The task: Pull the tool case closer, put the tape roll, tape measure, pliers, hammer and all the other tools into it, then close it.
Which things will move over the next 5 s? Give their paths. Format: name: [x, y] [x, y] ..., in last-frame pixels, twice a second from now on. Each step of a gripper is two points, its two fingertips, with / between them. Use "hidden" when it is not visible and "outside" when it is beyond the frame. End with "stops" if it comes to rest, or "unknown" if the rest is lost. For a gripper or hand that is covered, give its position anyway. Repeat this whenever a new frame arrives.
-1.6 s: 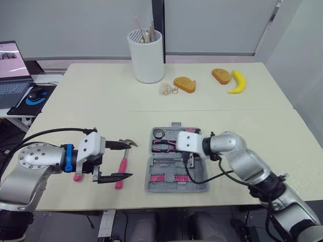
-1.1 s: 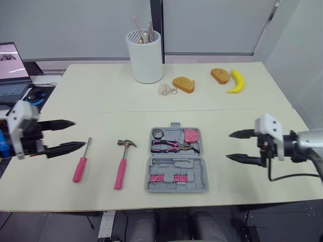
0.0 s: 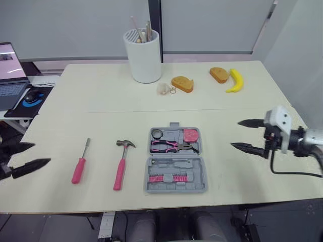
pink-handled hammer: [123, 163] [123, 163] [123, 163] [123, 162] [123, 161] [123, 160] [112, 157] [158, 166] [165, 167] [172, 167] [177, 167]
left gripper: [36, 144]/[51, 159] [63, 149]/[83, 157] [90, 153]/[114, 156] [106, 154]/[127, 153] [114, 151]/[128, 150] [123, 149]/[129, 148] [132, 145]/[134, 148] [178, 163]/[179, 167] [184, 165]/[185, 169] [190, 166]/[191, 170] [194, 166]/[195, 170]
right gripper: [237, 123]/[230, 144] [219, 120]/[213, 143] [201, 118]/[196, 143] [196, 116]/[190, 142] [198, 116]/[192, 141] [201, 116]/[193, 140] [212, 128]/[205, 151] [216, 140]/[207, 163] [219, 147]/[210, 171] [222, 154]/[212, 178] [224, 159]/[213, 183]

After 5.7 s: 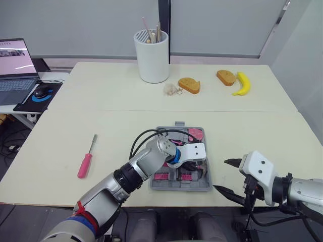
left gripper: [196, 165]/[197, 169] [192, 162]/[195, 168] [186, 162]/[188, 166] [182, 163]/[184, 166] [181, 165]/[182, 167] [149, 148]/[154, 156] [89, 126]/[100, 142] [42, 145]/[59, 157] [43, 155]/[61, 167] [45, 165]/[63, 177] [53, 165]/[73, 173]
right gripper: [224, 162]/[212, 185] [222, 161]/[212, 185] [222, 160]/[212, 183] [222, 160]/[212, 183] [222, 161]/[212, 185] [237, 151]/[226, 173] [259, 137]/[249, 156] [260, 138]/[251, 155] [234, 123]/[227, 145] [208, 108]/[203, 135] [199, 105]/[194, 133]

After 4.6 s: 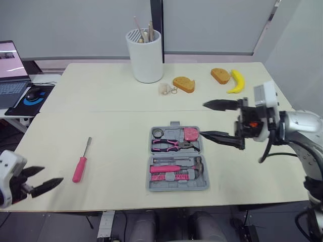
pink-handled screwdriver: [84, 160] [84, 160] [84, 160] [84, 160] [87, 160] [118, 155] [148, 159] [166, 172] [178, 181] [180, 183] [179, 184]
left gripper: [45, 167]/[64, 178] [56, 164]/[76, 172] [66, 161]/[88, 165] [76, 158]/[100, 159] [83, 159]/[95, 160] [116, 152]/[121, 158] [147, 156]/[150, 164] [166, 169]/[168, 177] [178, 178]/[179, 186] [180, 179]/[181, 187] [179, 176]/[182, 187]
right gripper: [202, 105]/[198, 133] [198, 105]/[193, 133] [193, 104]/[189, 133] [189, 104]/[184, 133] [191, 106]/[186, 134] [199, 114]/[194, 141] [209, 129]/[203, 155] [217, 147]/[212, 174] [222, 157]/[217, 185] [222, 156]/[217, 184] [222, 153]/[217, 180]

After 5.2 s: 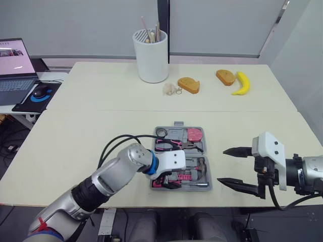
pink-handled hammer: [180, 168] [180, 168] [180, 168] [180, 168] [180, 168] [180, 168] [181, 171] [182, 178] [181, 183] stops
pink-handled screwdriver: [179, 185] [179, 185] [179, 185] [179, 185] [179, 185] [179, 185] [180, 188] [180, 195] [180, 201] stops
grey tool case: [181, 159] [181, 159] [181, 159] [181, 159] [181, 159] [181, 159] [181, 162] [182, 168] [182, 172] stops
left gripper: [179, 174]/[182, 187] [177, 175]/[178, 178] [178, 178]/[179, 180] [168, 170]/[169, 172] [156, 160]/[158, 162] [152, 153]/[153, 155] [157, 154]/[158, 156] [158, 160]/[159, 162] [157, 164]/[158, 166] [152, 164]/[154, 166] [144, 167]/[145, 169]
right gripper: [223, 152]/[217, 179] [223, 151]/[217, 176] [223, 152]/[217, 178] [218, 153]/[214, 171] [212, 154]/[210, 162] [205, 154]/[205, 156] [204, 156]/[204, 158] [206, 162]/[206, 164] [207, 166]/[207, 168] [212, 162]/[212, 164] [224, 148]/[224, 150]

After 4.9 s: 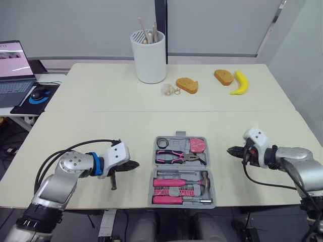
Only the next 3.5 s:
grey tool case: [182, 172] [182, 172] [182, 172] [181, 172] [181, 171] [181, 172] [181, 177] [183, 188]
left gripper: [138, 163]/[139, 165] [166, 183]/[167, 185] [178, 191]/[179, 194] [178, 192]/[179, 194] [177, 192]/[178, 194] [173, 192]/[174, 194] [150, 188]/[151, 191] [120, 175]/[121, 177]
right gripper: [227, 150]/[227, 152] [212, 142]/[212, 144] [201, 142]/[201, 143] [193, 139]/[193, 140] [192, 132]/[193, 134] [197, 131]/[197, 132] [200, 140]/[201, 143] [210, 169]/[212, 174]

